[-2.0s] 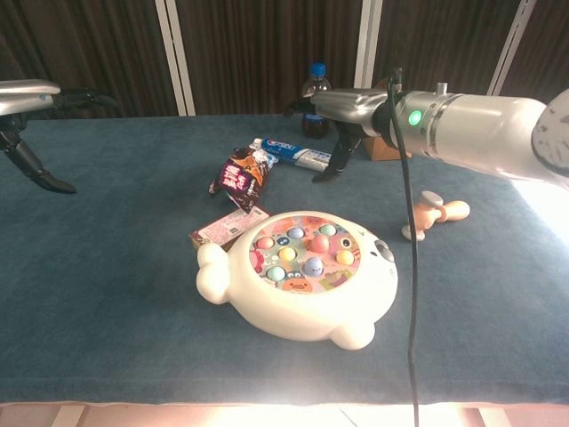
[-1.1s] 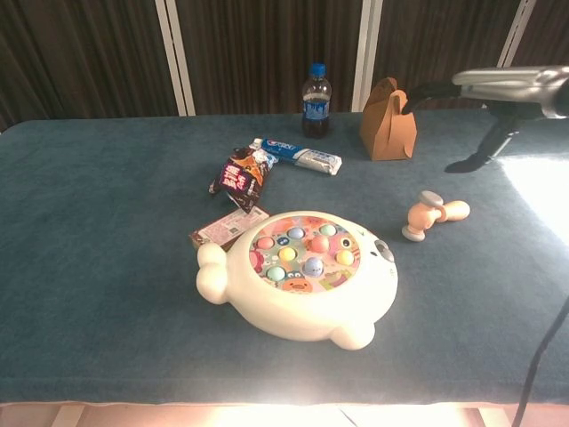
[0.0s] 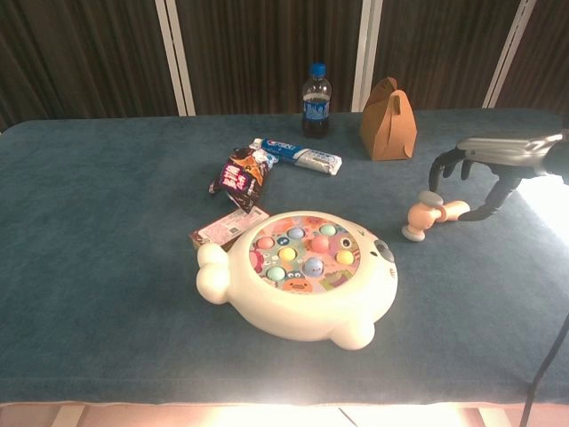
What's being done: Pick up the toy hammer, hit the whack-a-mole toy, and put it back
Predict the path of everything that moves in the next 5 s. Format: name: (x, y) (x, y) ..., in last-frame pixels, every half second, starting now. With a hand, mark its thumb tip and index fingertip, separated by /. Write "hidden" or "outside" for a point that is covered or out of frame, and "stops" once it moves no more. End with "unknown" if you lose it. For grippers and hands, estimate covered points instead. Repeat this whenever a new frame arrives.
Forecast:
orange toy hammer: (434, 214) (434, 214) (433, 215) (433, 215) (434, 215) (434, 214) (434, 213) (434, 213) (429, 192) (381, 176) (332, 195)
right robot hand: (460, 218)/(433, 190) (445, 223)/(424, 197) (440, 221)/(423, 197) (438, 220)/(423, 198) (439, 222)/(424, 199) (438, 222)/(424, 200) (434, 222)/(424, 200) (432, 222)/(424, 201) (429, 201)/(420, 179) (383, 184)/(368, 160) (336, 201)/(313, 176)

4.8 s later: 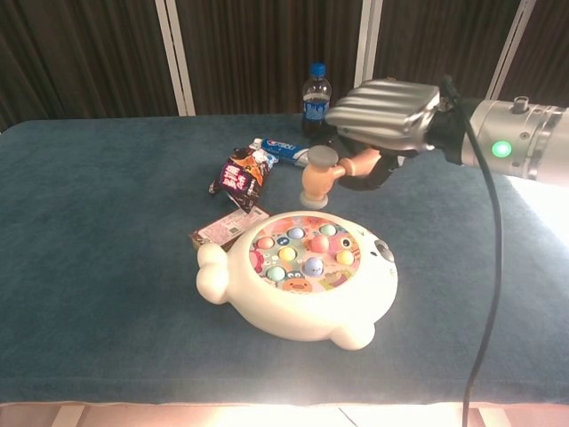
orange toy hammer: (337, 173) (325, 228) (330, 231) (336, 234) (346, 189) (347, 208) (353, 195) (410, 199) (456, 204) (462, 213) (466, 216)
right robot hand: (340, 181)/(321, 157) (331, 230)/(300, 206) (336, 233)/(306, 208) (341, 239)/(311, 215) (349, 198)/(325, 173) (350, 216)/(327, 193) (356, 205)/(333, 180) (409, 209)/(392, 186) (453, 214)/(440, 192) (459, 222)/(446, 200) (462, 225)/(449, 203)

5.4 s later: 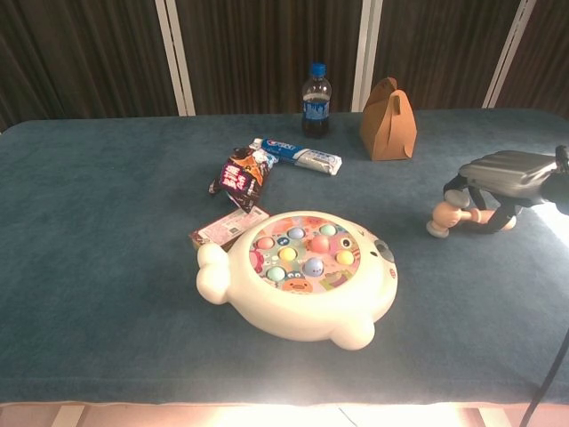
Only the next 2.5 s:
right robot hand: (463, 224)/(450, 202) (464, 223)/(450, 202) (467, 223)/(450, 203) (469, 223)/(449, 204) (477, 220)/(452, 189) (513, 202)/(470, 134)

